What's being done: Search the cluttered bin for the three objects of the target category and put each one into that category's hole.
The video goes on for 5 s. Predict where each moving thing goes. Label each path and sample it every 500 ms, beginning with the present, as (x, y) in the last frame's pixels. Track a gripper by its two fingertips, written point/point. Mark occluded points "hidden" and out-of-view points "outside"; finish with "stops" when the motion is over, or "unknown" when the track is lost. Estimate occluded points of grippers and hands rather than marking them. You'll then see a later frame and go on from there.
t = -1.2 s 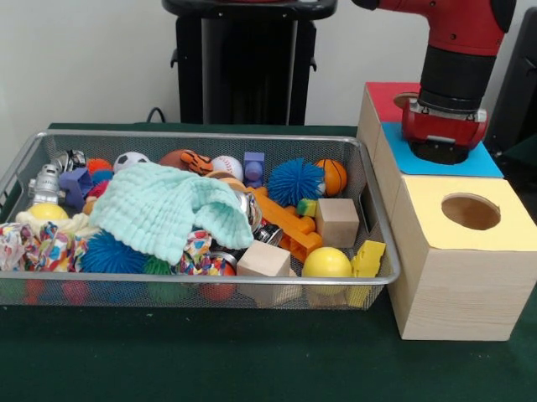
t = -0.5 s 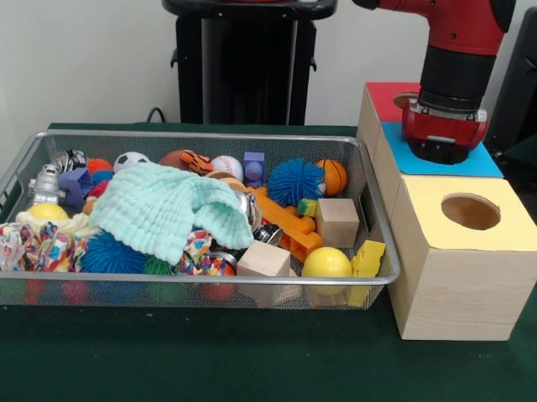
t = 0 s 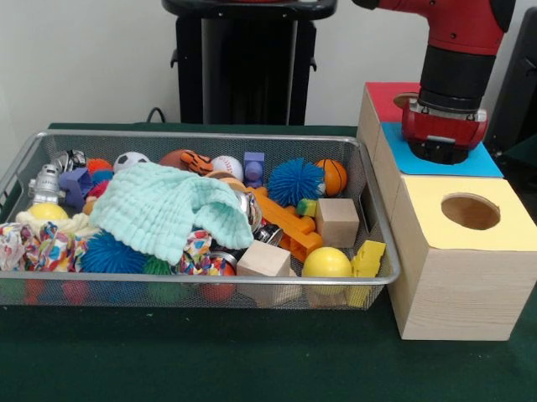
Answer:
crumpled patterned cloth: hidden hidden (425, 161) (427, 152) (429, 146) hidden hidden hidden hidden hidden hidden
gripper: (425, 189)/(424, 189) (423, 183)/(422, 183) (420, 160)/(419, 160) (427, 145)/(426, 145) (433, 132)/(426, 132) (438, 132)/(406, 129) (438, 132)/(406, 129) (433, 126)/(399, 124) (364, 114)/(332, 110) (347, 99)/(318, 94) (355, 100)/(324, 96)

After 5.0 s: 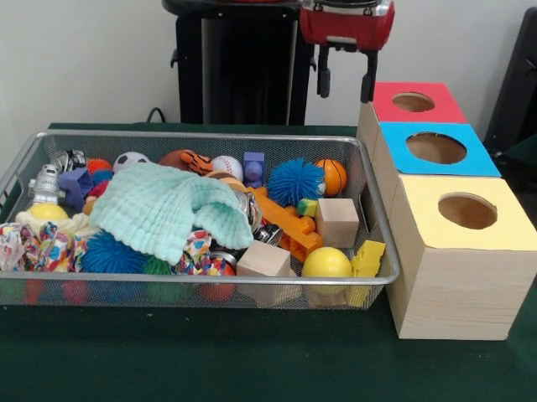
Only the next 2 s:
gripper: (355, 100)/(324, 96) (321, 108)/(289, 104) (224, 140)/(193, 136) (199, 163)/(167, 160) (202, 169)/(169, 167)

